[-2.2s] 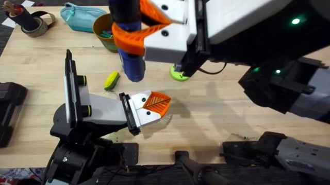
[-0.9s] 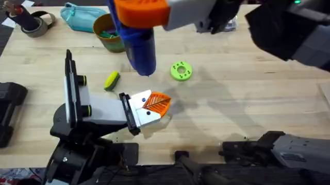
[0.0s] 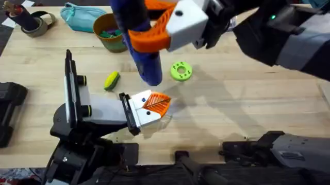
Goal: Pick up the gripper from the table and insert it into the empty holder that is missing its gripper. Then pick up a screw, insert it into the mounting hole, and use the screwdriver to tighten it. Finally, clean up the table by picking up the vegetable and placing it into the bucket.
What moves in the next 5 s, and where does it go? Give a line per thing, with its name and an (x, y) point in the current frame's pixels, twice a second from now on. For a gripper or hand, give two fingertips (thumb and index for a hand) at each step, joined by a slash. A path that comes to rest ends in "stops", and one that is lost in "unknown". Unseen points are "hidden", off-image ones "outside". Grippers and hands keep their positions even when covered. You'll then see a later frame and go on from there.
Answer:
blue electric screwdriver: (137, 33) (130, 38) (124, 44) (122, 47) (122, 50) (122, 52) (122, 51) (124, 49) (124, 50) (124, 51) (123, 52)
right gripper: (128, 31)/(129, 2) (123, 42)/(122, 13) (118, 53)/(116, 24) (116, 58)/(114, 29) (115, 61)/(113, 33) (115, 62)/(114, 35) stops

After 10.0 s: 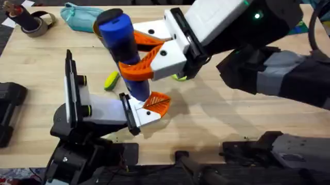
blue electric screwdriver: (125, 54) (127, 55) (123, 46) (120, 35) (122, 41) (126, 49) (126, 52) stops
right gripper: (118, 63)/(118, 38) (120, 63)/(120, 39) (116, 51)/(116, 25) (110, 37)/(112, 7) (114, 47)/(114, 17) (119, 58)/(118, 32) (119, 60)/(119, 35) (120, 60)/(119, 36) stops

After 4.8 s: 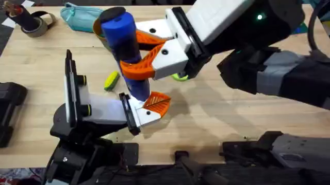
blue electric screwdriver: (127, 53) (128, 54) (128, 51) (140, 19) (162, 16) (186, 24) (202, 35) (213, 50) (220, 57) stops
left gripper: (171, 98)/(171, 100) (171, 98)/(171, 100) (171, 98)/(171, 100) (171, 98)/(171, 100) (171, 98)/(171, 100) (171, 98)/(171, 100) (171, 98)/(171, 100) (171, 98)/(171, 100) (171, 98)/(171, 100) (167, 90)/(175, 108) (158, 76)/(175, 101)
right gripper: (120, 61)/(120, 37) (120, 62)/(120, 37) (121, 60)/(121, 35) (124, 0)/(131, 0) (151, 0)/(160, 0) (174, 16)/(187, 1) (188, 36)/(199, 17) (201, 51)/(210, 38) (207, 60)/(216, 50) (206, 65)/(221, 48) (206, 50)/(227, 29)

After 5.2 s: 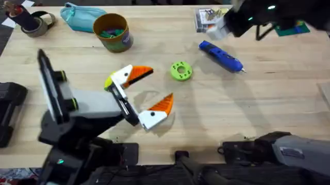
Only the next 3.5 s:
blue electric screwdriver: (222, 57) (222, 57) (222, 57) (222, 57) (222, 57) (222, 57) (221, 56) (210, 68)
left gripper: (153, 70)/(173, 93) (122, 55)/(152, 71) (96, 60)/(127, 68) (90, 63)/(117, 67) (90, 62)/(119, 67) (90, 62)/(118, 66) (86, 60)/(116, 63) (85, 58)/(116, 61)
right gripper: (207, 39)/(229, 18) (222, 20)/(240, 5) (229, 31)/(247, 13) (228, 34)/(247, 16) (228, 34)/(247, 16) (230, 36)/(255, 19) (234, 38)/(268, 28) (239, 45)/(274, 38)
hand on the right: outside outside outside outside outside (230, 94)/(236, 86) (213, 65)/(223, 54) (201, 71)/(215, 64)

